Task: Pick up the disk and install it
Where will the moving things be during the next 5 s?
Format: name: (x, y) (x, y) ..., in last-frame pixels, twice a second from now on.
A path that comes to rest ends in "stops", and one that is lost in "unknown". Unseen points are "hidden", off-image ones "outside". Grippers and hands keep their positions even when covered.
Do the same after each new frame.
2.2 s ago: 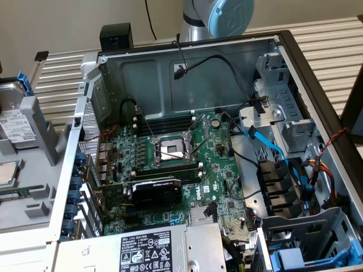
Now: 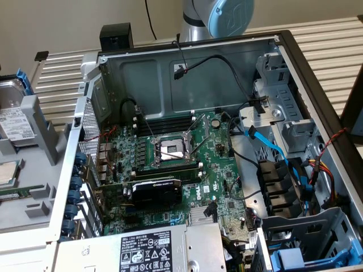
hard disk in blue caddy: (8, 112) (7, 107) (5, 102) (3, 98) (1, 93) (0, 86) (0, 78) (0, 70) (0, 62) (0, 55) (0, 48)

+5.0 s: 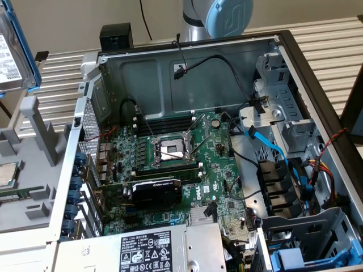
hard disk in blue caddy: (0, 48) (2, 40) (6, 32) (10, 24) (14, 16) (18, 8) (22, 0) (30, 0) (39, 0) (48, 0) (56, 0)

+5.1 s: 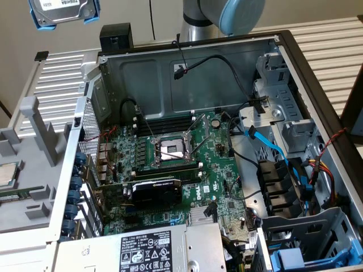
hard disk in blue caddy: (57, 0) (67, 0) (77, 0) (87, 0) (97, 0) (104, 0) (110, 0) (117, 0) (124, 2) (132, 4) (141, 7)

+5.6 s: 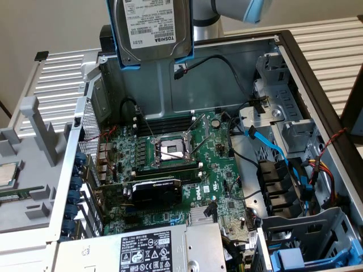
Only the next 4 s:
hard disk in blue caddy: (151, 10) (159, 15) (169, 18) (179, 19) (187, 19) (194, 28) (201, 34) (208, 39) (215, 43)

